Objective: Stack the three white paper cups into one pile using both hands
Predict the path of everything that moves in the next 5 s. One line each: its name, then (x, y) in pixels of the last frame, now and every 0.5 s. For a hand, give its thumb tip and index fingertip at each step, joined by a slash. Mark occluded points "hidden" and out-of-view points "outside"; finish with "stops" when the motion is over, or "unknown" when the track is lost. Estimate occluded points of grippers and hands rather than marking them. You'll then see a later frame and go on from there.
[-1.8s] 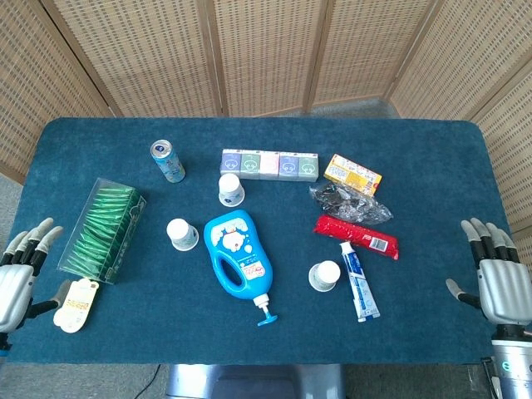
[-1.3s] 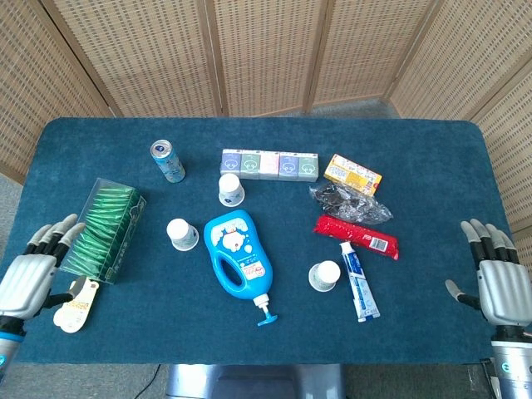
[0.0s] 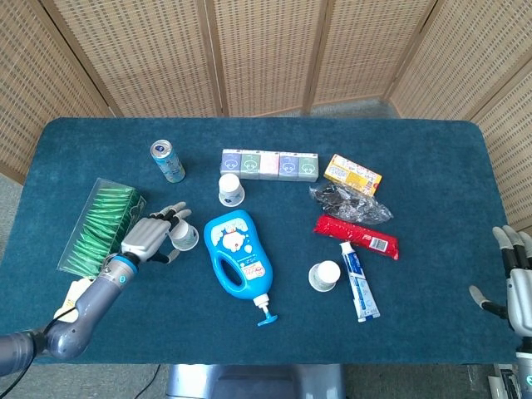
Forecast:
white paper cup: (182, 234) (183, 232) (185, 220) (199, 194) (217, 182) (226, 183) (231, 188) stops
left robot hand: (177, 252)/(190, 212) (181, 246)/(193, 219) (182, 232)/(192, 207) (196, 206)/(205, 180) (214, 194)/(224, 167) (225, 193)/(234, 166) (228, 201)/(238, 162) (215, 206)/(226, 167) (212, 205)/(221, 165) (223, 203)/(232, 169) (236, 203)/(246, 177)
right robot hand: (471, 288)/(495, 229) (477, 290)/(502, 232) (476, 290)/(500, 232) (477, 292)/(503, 234) (484, 294)/(513, 235) (489, 296)/(519, 238) (490, 298)/(521, 239) (483, 296)/(512, 238) (483, 296)/(512, 237) (490, 298)/(520, 240) (496, 301)/(529, 243)

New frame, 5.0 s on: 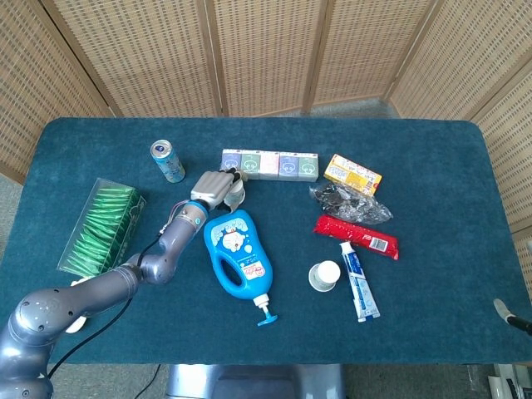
white paper cup: (232, 189) (232, 192) (232, 190) (240, 188) (258, 189) (281, 201) (292, 214) (292, 219) stops
white paper cup: (232, 190) (232, 193) (233, 192) (241, 190) (258, 191) (282, 203) (293, 216) (292, 221) stops
left robot hand: (236, 203)/(246, 177) (235, 203)/(245, 182) (235, 201)/(244, 180) (241, 200)/(251, 177) (259, 201)/(268, 178) (283, 213)/(293, 190) (295, 225)/(306, 204) (291, 224)/(304, 193) (266, 211)/(280, 168) (206, 205)/(215, 157) (141, 216)/(144, 166)
right robot hand: (496, 301)/(529, 244) (495, 301)/(527, 243) (494, 301)/(527, 243) (495, 301)/(529, 243) (497, 302)/(530, 245) (502, 306)/(530, 249) (507, 308)/(530, 251) (505, 307)/(530, 249) (492, 300)/(519, 241) (471, 293)/(490, 233) (445, 290)/(453, 232)

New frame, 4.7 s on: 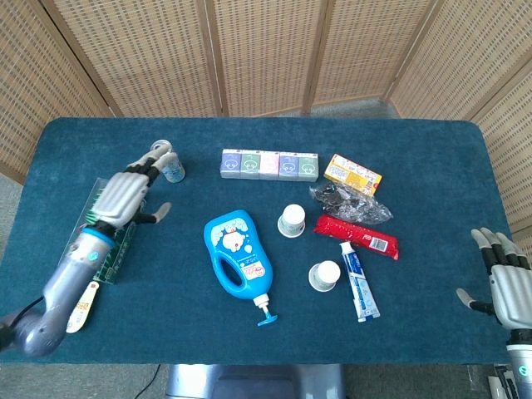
white paper cup: (324, 276) (324, 276) (324, 276) (324, 276) (324, 276) (325, 276) (327, 279) (325, 279) (312, 273) (293, 258) (284, 233)
left robot hand: (169, 205)/(175, 155) (116, 225)/(116, 175) (86, 225)/(82, 172) (84, 226)/(79, 175) (74, 229)/(67, 176) (64, 232)/(56, 179) (59, 232)/(50, 179) (62, 232)/(53, 179) stops
right robot hand: (460, 291)/(475, 232) (431, 288)/(435, 232) (389, 293)/(378, 239) (352, 299)/(332, 248) (336, 299)/(313, 251) (330, 298)/(310, 255) (329, 297)/(315, 269) (327, 295)/(314, 269) (315, 288)/(301, 261) (297, 273)/(282, 247) (286, 247)/(272, 221)

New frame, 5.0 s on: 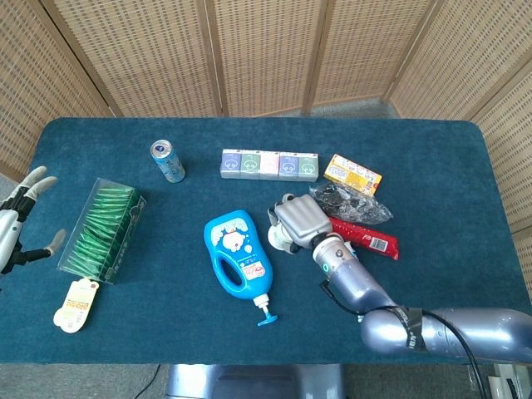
white paper cup: (284, 233) (285, 214) (295, 209) (295, 211) (295, 213) (293, 216) stops
left robot hand: (63, 232)/(56, 180) (66, 231)/(60, 180) (71, 231)/(65, 180) (71, 232)/(65, 181) (69, 233)/(63, 183) (67, 234)/(61, 185) (64, 238)/(58, 187) (64, 248)/(58, 198) (61, 259)/(54, 209) (58, 275)/(52, 225) (55, 281)/(49, 230)
right robot hand: (286, 247)/(272, 221) (285, 227)/(273, 204) (294, 222)/(283, 199) (293, 222)/(282, 201) (293, 223)/(283, 200) (294, 228)/(280, 191) (315, 217)/(305, 173) (371, 218)/(371, 163) (426, 239)/(440, 180) (448, 263)/(468, 206) (447, 273)/(465, 216)

